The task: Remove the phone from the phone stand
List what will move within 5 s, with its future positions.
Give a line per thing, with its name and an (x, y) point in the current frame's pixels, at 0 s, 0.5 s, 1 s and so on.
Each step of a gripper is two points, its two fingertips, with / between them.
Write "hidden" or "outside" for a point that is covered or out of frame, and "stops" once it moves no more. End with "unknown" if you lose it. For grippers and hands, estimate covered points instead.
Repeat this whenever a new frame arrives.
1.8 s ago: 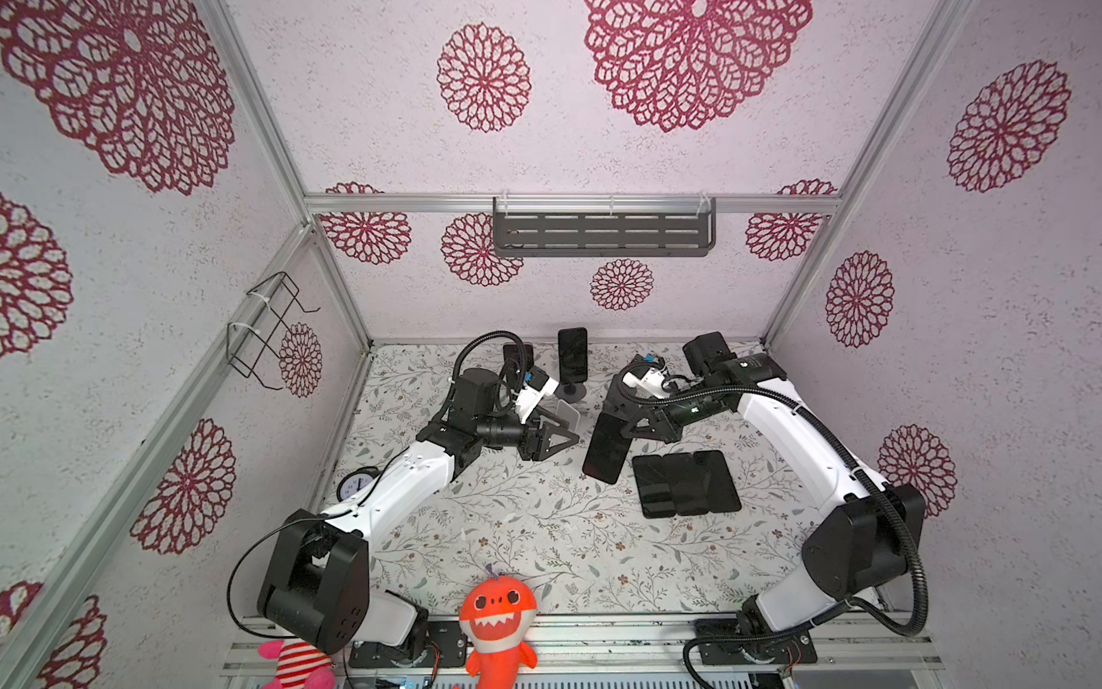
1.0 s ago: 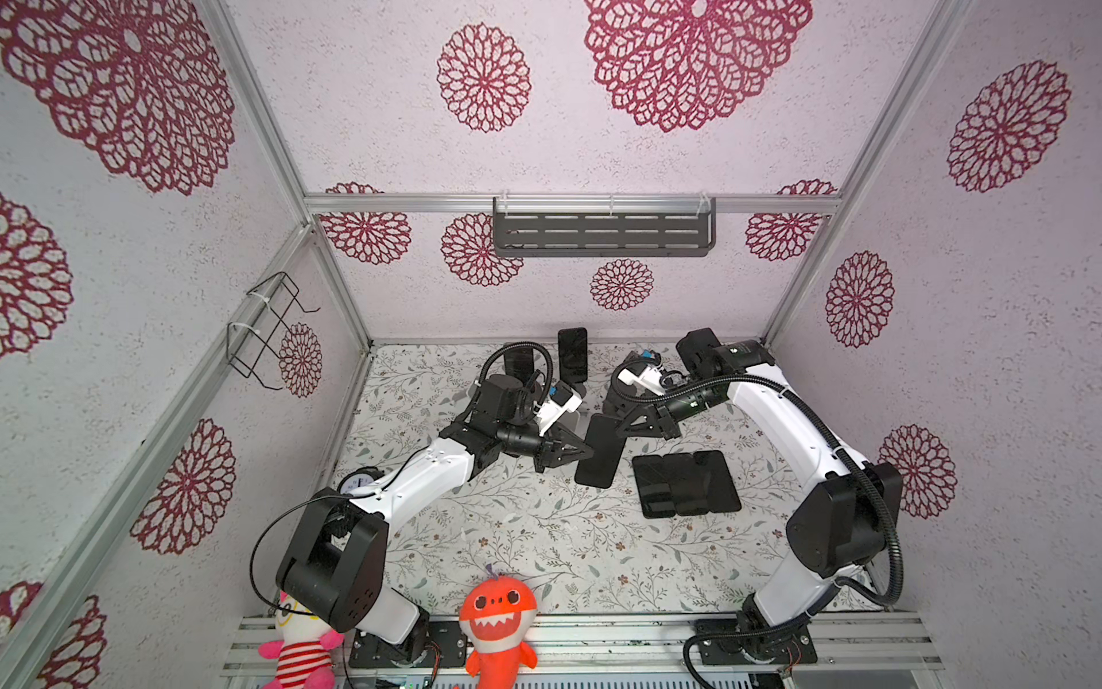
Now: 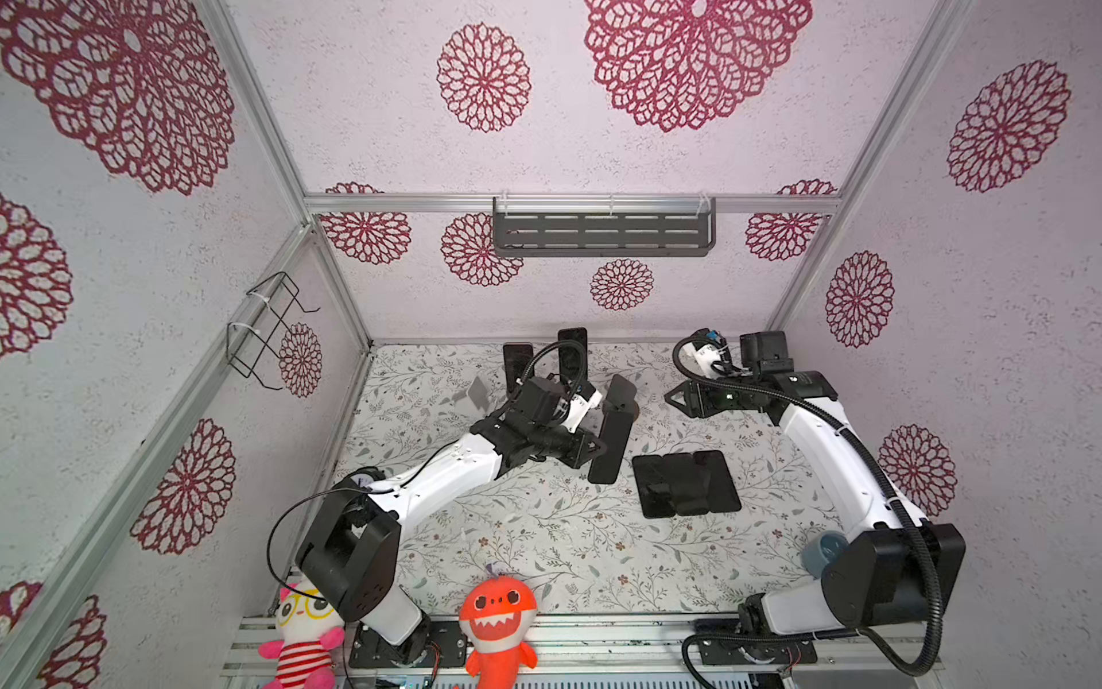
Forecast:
black phone: (610, 448) (614, 466) (616, 477) (623, 483) stops
robot's left gripper: (601, 446)/(605, 448) (609, 460)/(613, 459) (611, 473)/(615, 471) (614, 480)/(618, 478) (621, 482)/(625, 480) (611, 489)/(625, 483) (606, 489)/(634, 478) (599, 485)/(633, 476) (602, 434)/(637, 435) (514, 376)/(547, 373) (504, 417)/(535, 415)
robot's right gripper: (666, 398)/(682, 393) (743, 458)/(746, 459) (744, 473)/(745, 473) (740, 477)/(741, 477) (738, 476)/(740, 476) (736, 475)/(737, 476) (734, 474)/(735, 474) (734, 471)/(739, 472) (726, 436)/(750, 444) (709, 413)/(730, 417) (635, 372)/(650, 367)

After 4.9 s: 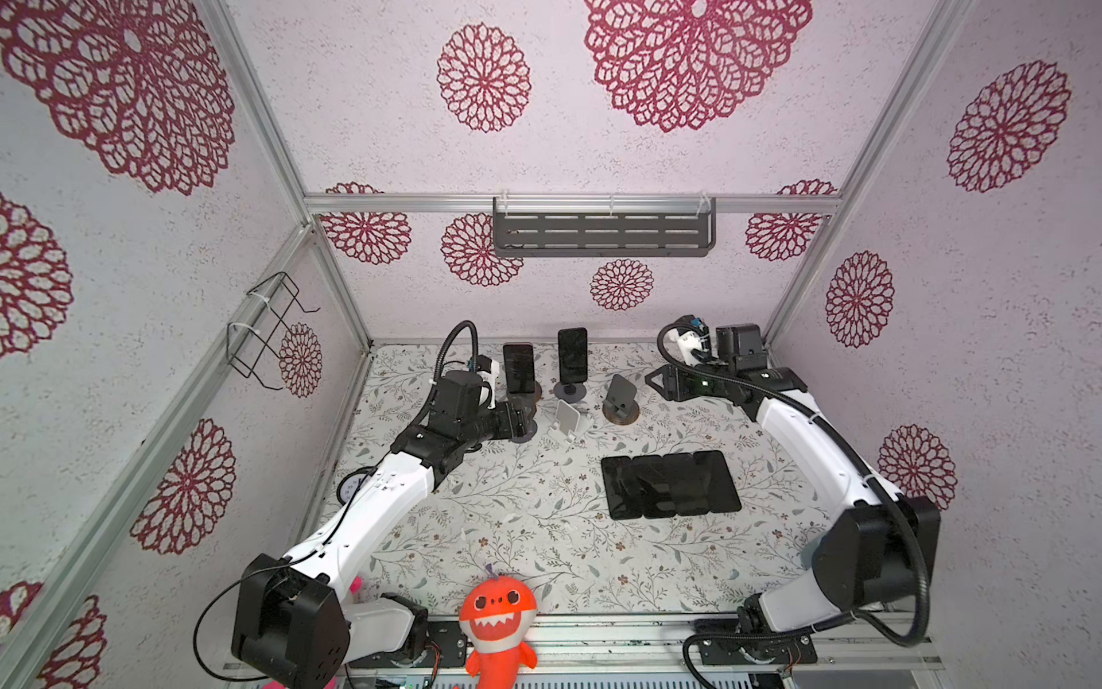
black phone: (573, 355) (573, 355) (573, 355) (573, 355) (571, 357) (568, 357) (568, 356) (575, 336) (585, 364) (594, 397) (592, 393)
robot's left gripper: (503, 411)/(535, 408) (510, 427)/(538, 427) (512, 436)/(539, 436) (514, 437)/(541, 437) (514, 439)/(541, 439) (514, 440)/(541, 439) (514, 440)/(541, 440) (514, 440)/(542, 439) (540, 401)/(563, 412) (568, 394)/(579, 405) (587, 404)/(590, 409)
robot's right gripper: (647, 379)/(664, 375) (604, 344)/(614, 338) (591, 345)/(602, 338) (578, 347)/(588, 340) (575, 346)/(581, 341) (577, 344)/(579, 343) (578, 346)/(580, 345) (586, 324)/(588, 322) (600, 343)/(601, 341) (610, 381)/(610, 380) (610, 373)/(609, 372)

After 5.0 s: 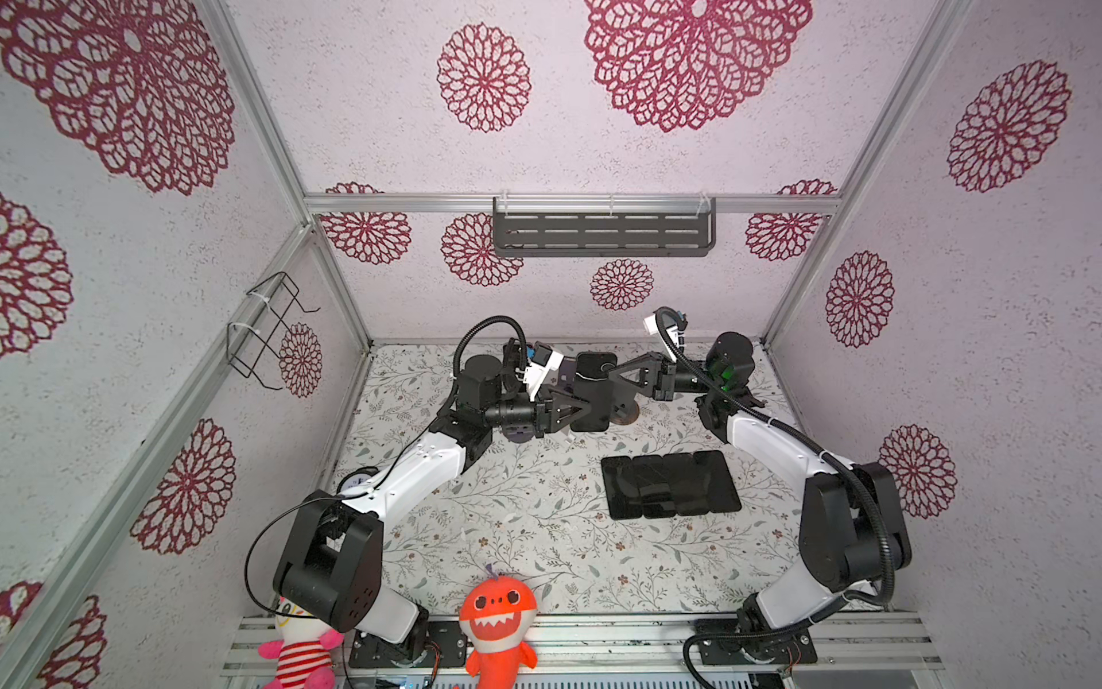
black phone: (592, 393) (592, 393) (591, 393) (587, 418) (584, 445) (582, 471) (581, 484) (589, 487) stops
robot's left gripper: (587, 404)/(590, 409) (589, 404)/(590, 406) (586, 404)/(588, 405) (579, 416)/(582, 416) (580, 452)/(583, 451) (580, 482)/(583, 481) (580, 494)/(583, 492) (589, 496)/(593, 495) (593, 495)/(596, 493) (585, 500)/(596, 496) (578, 500)/(602, 492)
robot's right gripper: (609, 373)/(609, 372) (609, 374)/(607, 373) (626, 354)/(619, 351) (646, 328)/(650, 320) (683, 382)/(701, 384) (733, 455)/(743, 458) (742, 475)/(743, 475) stops

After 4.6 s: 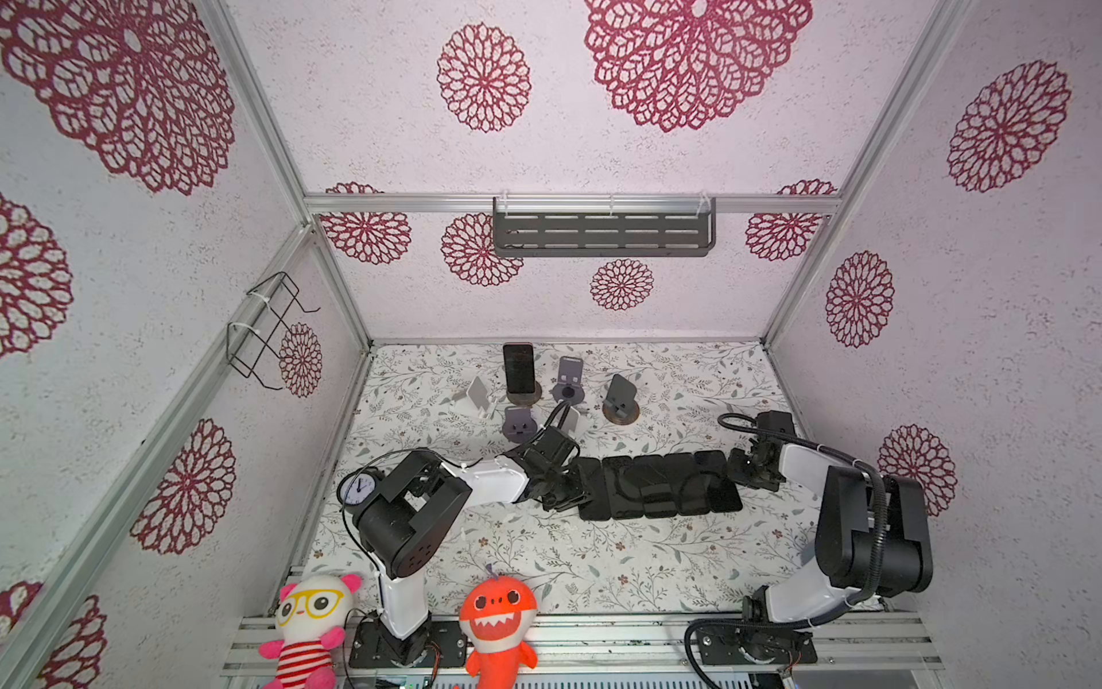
black phone with reddish edge: (518, 369) (518, 369) (518, 369) (518, 369) (518, 369) (518, 369) (518, 369) (518, 369) (517, 362) (529, 385) (546, 408)
robot's left gripper: (583, 502)/(595, 497) (578, 500)/(602, 492) (577, 501)/(607, 492) (561, 502)/(600, 494) (538, 465)/(581, 464) (482, 380)/(526, 377) (496, 361)/(535, 361) (500, 364)/(535, 364) (502, 361)/(531, 361) (514, 355)/(545, 353) (534, 408)/(560, 402)
robot's right gripper: (737, 476)/(738, 477) (736, 476)/(737, 476) (736, 477)/(737, 477) (733, 475)/(740, 477) (737, 458)/(748, 462) (733, 447)/(758, 456) (733, 449)/(761, 459) (734, 449)/(762, 458) (733, 450)/(760, 459) (626, 409)/(645, 403) (559, 420)/(575, 410)

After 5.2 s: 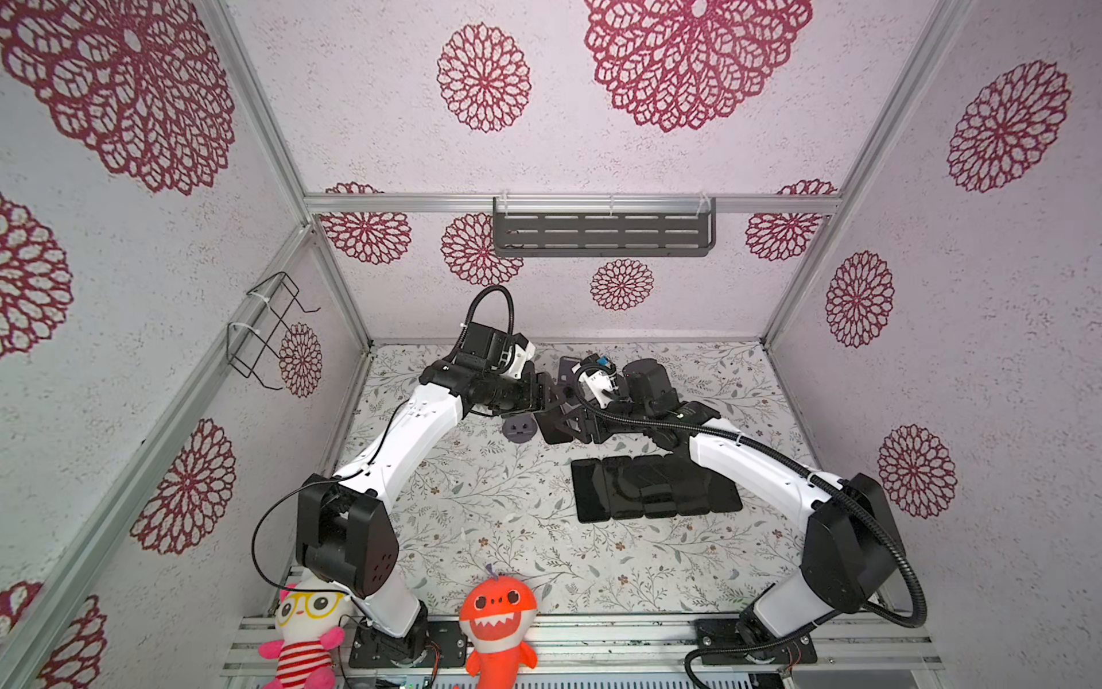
black phone with reddish edge: (551, 412) (575, 401) (587, 396) (576, 402) (557, 415) (546, 477) (549, 489) stops
robot's left gripper: (537, 405)/(563, 399) (532, 409)/(561, 403) (546, 419)/(556, 416) (564, 409)/(566, 409) (551, 411)/(553, 410) (543, 479)/(546, 478) (548, 490)/(551, 489) (556, 489)/(560, 487) (557, 488)/(566, 485) (544, 497)/(568, 489) (510, 472)/(550, 464)
robot's right gripper: (557, 423)/(569, 415) (566, 419)/(568, 418) (598, 408)/(599, 408) (581, 416)/(581, 416) (621, 398)/(629, 400) (716, 433)/(728, 436) (747, 454)/(748, 454) (741, 475)/(743, 476) (737, 481)/(739, 482) (738, 473)/(743, 475) (714, 428)/(757, 438)

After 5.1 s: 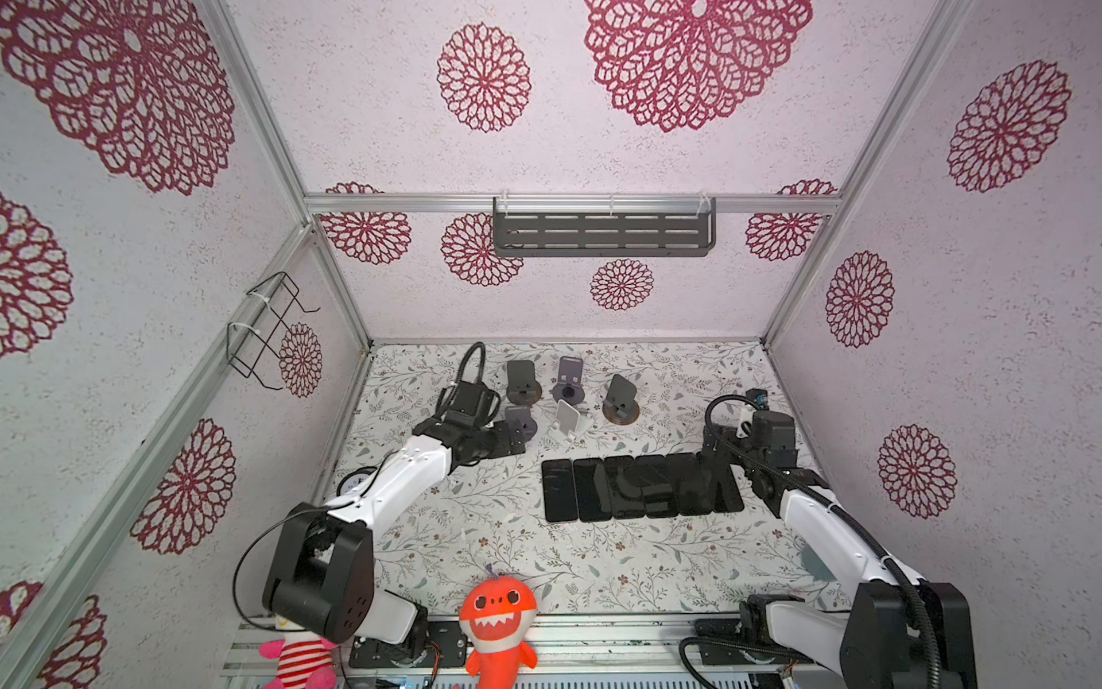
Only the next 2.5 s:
robot's left gripper: (483, 447)/(524, 439) (393, 441)/(438, 431) (362, 442)/(405, 426) (367, 438)/(409, 423) stops

